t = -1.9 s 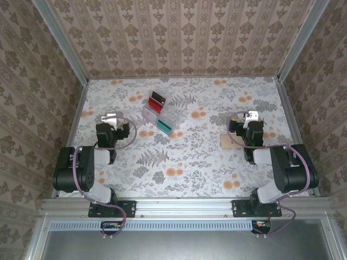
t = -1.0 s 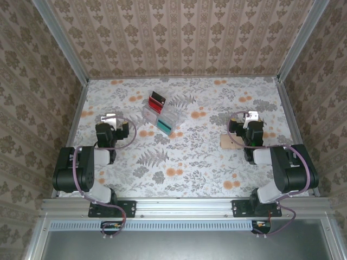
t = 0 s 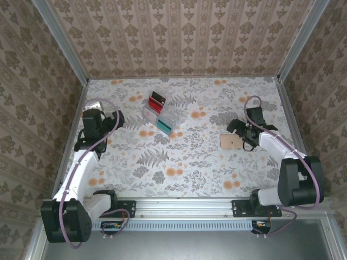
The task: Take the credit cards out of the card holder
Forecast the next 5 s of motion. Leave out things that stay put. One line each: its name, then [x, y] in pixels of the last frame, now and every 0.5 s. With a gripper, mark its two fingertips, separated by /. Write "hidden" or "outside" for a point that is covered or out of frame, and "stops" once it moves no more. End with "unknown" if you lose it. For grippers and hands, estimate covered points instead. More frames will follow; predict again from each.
beige card holder: [232, 141] [227, 140] [206, 144] [194, 147] [193, 147] [190, 149] [188, 151] [187, 151] [188, 149] stops
robot's left gripper: [99, 121]/[117, 114] [105, 125]/[123, 119] [117, 129]/[134, 124] [137, 133]/[152, 130] [149, 138]/[161, 136] [168, 150]/[177, 148] [173, 151]/[181, 148] [178, 153]/[185, 151] [183, 150]/[184, 150] stops
robot's right gripper: [231, 128]/[247, 138] [222, 135]/[236, 141] [192, 143]/[206, 139] [190, 134]/[203, 132] [185, 141]/[194, 140] [194, 142]/[203, 143] [192, 147]/[197, 149] [190, 149]/[196, 151] [190, 147]/[197, 150] [189, 148]/[196, 150] [189, 148]/[194, 150]

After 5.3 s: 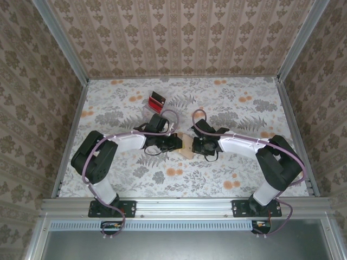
beige card holder: [187, 146] [186, 146] [184, 148] [179, 145] [178, 144] [181, 144] [185, 143] [187, 144] stops
robot's left gripper: [182, 148]/[183, 148] [181, 147]/[183, 147] [170, 148]/[184, 144] [152, 135]/[168, 130] [145, 135]/[159, 128] [153, 139]/[165, 133] [170, 142]/[177, 139] [174, 144]/[180, 142] stops
robot's right gripper: [195, 149]/[199, 150] [195, 148]/[199, 149] [196, 148]/[197, 148] [187, 137]/[188, 138] [179, 136]/[180, 136] [197, 137]/[198, 137] [207, 139]/[208, 139] [209, 142]/[210, 142] stops

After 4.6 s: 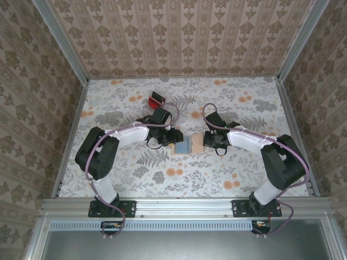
beige card holder: [188, 144] [190, 144] [190, 144] [186, 146] [183, 147] stops
robot's left gripper: [175, 143]/[182, 141] [175, 145]/[182, 143] [179, 145]/[185, 143] [183, 144]/[186, 143] [186, 144]/[190, 142] [188, 142]/[193, 140] [161, 140]/[169, 136] [150, 142]/[157, 138] [162, 149]/[166, 146] [169, 151]/[172, 149] [171, 151]/[174, 149]
robot's right gripper: [210, 143]/[210, 143] [210, 144]/[210, 144] [210, 144]/[210, 145] [208, 145]/[209, 145] [198, 142]/[203, 143] [203, 137]/[210, 139] [175, 143]/[182, 142] [178, 152]/[187, 151] [182, 152]/[188, 151] stops

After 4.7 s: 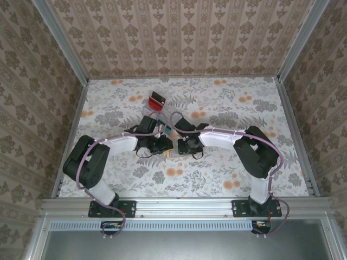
robot's left gripper: [171, 149]/[173, 148] [172, 150]/[175, 148] [174, 149]/[178, 148] [176, 148]/[180, 146] [185, 145]/[190, 143] [175, 142]/[183, 138] [163, 145]/[170, 141] [169, 148]/[174, 145] [170, 150]/[175, 148] [173, 149]/[175, 148] [170, 150]/[170, 150]
robot's right gripper: [183, 151]/[188, 151] [184, 151]/[187, 151] [183, 150]/[187, 151] [185, 145]/[190, 146] [197, 136]/[205, 139] [192, 138]/[201, 140] [181, 147]/[188, 146] [183, 149]/[189, 149] [183, 149]/[189, 149] [184, 149]/[190, 149] [187, 135]/[199, 137]

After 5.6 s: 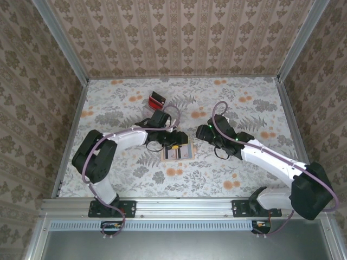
white card with black stripe: [183, 150] [183, 150] [183, 150] [183, 150] [182, 150] [181, 149] [180, 149] [175, 145] [169, 141] [170, 135] [168, 130]
robot's left gripper: [181, 146]/[188, 143] [172, 146]/[177, 143] [171, 147]/[175, 145] [174, 150]/[178, 148] [175, 150]/[178, 148] [177, 149]/[178, 148] [175, 148]/[175, 148] [164, 143]/[164, 143] [164, 140]/[164, 140] [164, 135]/[164, 134] [163, 129]/[163, 129]
robot's right gripper: [200, 131]/[214, 136] [186, 141]/[192, 142] [183, 148]/[188, 148] [184, 149]/[189, 150] [183, 150]/[188, 150] [183, 150]/[188, 150] [184, 149]/[189, 150] [179, 142]/[186, 144] [172, 140]/[180, 145] [169, 135]/[176, 143] [169, 131]/[172, 136]

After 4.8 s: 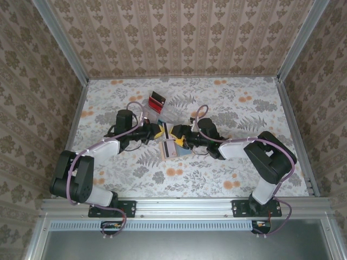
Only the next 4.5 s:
white card with black stripe: [169, 131] [167, 128] [165, 127] hidden hidden hidden hidden hidden hidden [150, 116]
robot's left gripper: [163, 131]/[163, 131] [162, 128]/[162, 128] [156, 132]/[158, 129] [132, 145]/[143, 134] [123, 147]/[135, 135] [121, 150]/[133, 137] [122, 152]/[134, 138] [123, 151]/[134, 138] [131, 149]/[142, 138] [147, 148]/[159, 141]
robot's right gripper: [169, 132]/[174, 139] [170, 132]/[172, 135] [170, 131]/[170, 131] [159, 122]/[160, 122] [152, 118]/[153, 118] [153, 117]/[153, 116] [154, 118]/[155, 116] [153, 118]/[158, 114] [168, 130]/[179, 127] [176, 143]/[183, 145]

